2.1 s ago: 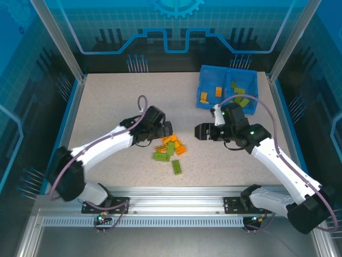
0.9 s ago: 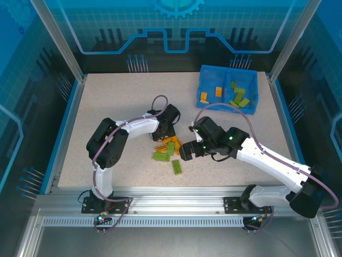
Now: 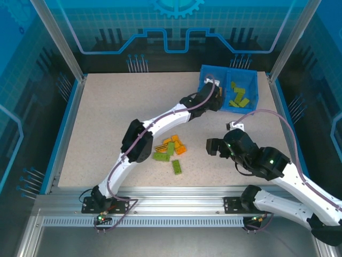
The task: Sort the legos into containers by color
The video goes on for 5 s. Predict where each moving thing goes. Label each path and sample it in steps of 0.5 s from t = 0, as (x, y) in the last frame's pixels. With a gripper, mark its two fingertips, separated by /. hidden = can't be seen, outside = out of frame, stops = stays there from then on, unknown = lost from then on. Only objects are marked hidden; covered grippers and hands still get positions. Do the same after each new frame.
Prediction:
green lego brick: (177, 167) (177, 167) (177, 167) (177, 167) (177, 167) hidden hidden (220, 111) hidden (231, 95) (231, 95)
robot's left gripper: (207, 96)/(218, 99) (210, 87)/(222, 90) (206, 81)/(224, 86) (171, 89)/(191, 97) (141, 131)/(154, 152) (141, 144)/(151, 165) (147, 142)/(156, 164) (155, 134)/(165, 155) (157, 134)/(166, 155) (152, 130)/(167, 144) (145, 134)/(164, 135)
robot's right gripper: (211, 141)/(232, 142) (217, 145)/(238, 145) (216, 145)/(237, 145) (196, 147)/(216, 143) (174, 167)/(190, 160) (173, 171)/(180, 167) (178, 155)/(183, 153) (218, 116)/(223, 117) (235, 91)/(240, 92) (234, 87)/(240, 90) (235, 93)/(243, 97)

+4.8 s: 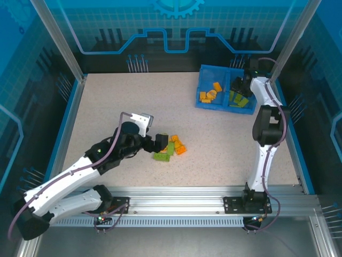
orange lego with black stripes: (161, 148) (161, 148) (161, 148) hidden hidden hidden hidden (152, 142) hidden hidden hidden
robot's left gripper: (148, 129)/(166, 135) (150, 134)/(169, 132) (149, 143)/(163, 142) (153, 148)/(167, 149) (148, 147)/(159, 146) (147, 143)/(162, 144) (149, 140)/(160, 144) (150, 138)/(156, 139) (204, 103)/(210, 104) (211, 91)/(217, 92) (210, 92)/(221, 95)
robot's right gripper: (233, 89)/(241, 93) (221, 102)/(234, 108) (180, 143)/(195, 141) (175, 150)/(191, 148) (174, 151)/(190, 149) (174, 151)/(190, 148) (174, 152)/(190, 149) (175, 148)/(192, 146) (217, 125)/(235, 131) (223, 135)/(241, 140) (223, 135)/(241, 141)

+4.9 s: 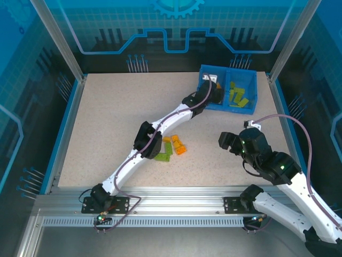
green lego brick: (161, 157) (161, 157) (161, 157) (161, 157) hidden hidden (203, 108) (222, 100) (240, 93) hidden hidden
robot's left gripper: (209, 89)/(220, 91) (190, 98)/(203, 103) (135, 130)/(151, 136) (110, 140)/(130, 142) (112, 142)/(133, 145) (122, 143)/(141, 149) (146, 141)/(162, 152) (152, 140)/(167, 151) (148, 137)/(166, 142) (138, 151)/(155, 142) (144, 163)/(159, 152)
robot's right gripper: (224, 135)/(242, 141) (208, 138)/(226, 140) (162, 155)/(174, 148) (155, 163)/(163, 152) (158, 159)/(161, 155) (161, 146)/(164, 143) (197, 113)/(201, 113) (239, 96)/(243, 98) (239, 86)/(246, 89) (235, 96)/(243, 100) (210, 112)/(223, 115)

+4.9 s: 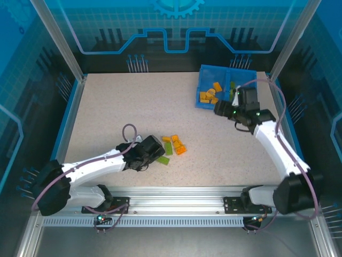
small orange lego brick: (166, 139) hidden hidden hidden hidden hidden hidden hidden (212, 84) hidden hidden
robot's left gripper: (143, 161)/(159, 151) (148, 165)/(162, 154) (152, 149)/(165, 139) (161, 144)/(169, 137) (165, 140)/(168, 137) (160, 141)/(167, 137) (160, 139)/(165, 137) (185, 101)/(192, 101) (208, 84)/(214, 85) (205, 89)/(217, 89) (185, 93)/(195, 102)
robot's right gripper: (218, 108)/(230, 111) (189, 140)/(202, 140) (188, 148)/(202, 148) (190, 149)/(205, 148) (190, 151)/(205, 150) (189, 151)/(204, 149) (189, 151)/(204, 149) (199, 135)/(216, 136) (214, 138)/(231, 141) (218, 140)/(235, 143) (206, 140)/(224, 140)

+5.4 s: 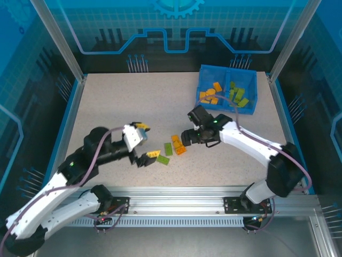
orange lego brick: (181, 150) (181, 150) hidden hidden hidden hidden hidden hidden hidden (207, 82) (207, 82)
robot's left gripper: (150, 129)/(160, 150) (142, 147)/(149, 170) (143, 149)/(149, 172) (144, 146)/(152, 169) (145, 145)/(154, 167) (145, 145)/(154, 167) (145, 144)/(154, 166) (145, 144)/(154, 166) (145, 144)/(154, 166) (134, 141)/(147, 160) (131, 141)/(144, 159)
robot's right gripper: (186, 140)/(203, 137) (174, 153)/(188, 145) (179, 152)/(185, 148) (196, 129)/(204, 127) (240, 100)/(247, 103) (238, 90)/(244, 94) (223, 76)/(229, 80) (207, 81)/(216, 85) (206, 82)/(216, 85) (174, 144)/(185, 141) (166, 153)/(177, 151)

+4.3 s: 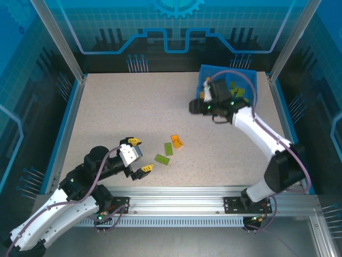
green lego brick: (168, 149) hidden hidden hidden hidden hidden (237, 95) hidden hidden hidden (236, 101)
robot's left gripper: (141, 143)/(152, 164) (131, 141)/(144, 159) (130, 141)/(144, 159) (135, 144)/(147, 164) (139, 146)/(149, 167) (143, 148)/(152, 169) (143, 147)/(151, 169) (137, 139)/(151, 155) (138, 153)/(152, 144) (144, 157)/(157, 144) (136, 156)/(152, 145)
robot's right gripper: (192, 107)/(203, 107) (169, 155)/(181, 153) (164, 151)/(175, 150) (169, 150)/(174, 149) (190, 132)/(196, 132) (235, 103)/(240, 105) (240, 88)/(246, 91) (236, 91)/(245, 95) (216, 102)/(228, 105) (181, 142)/(194, 139) (173, 140)/(186, 137)

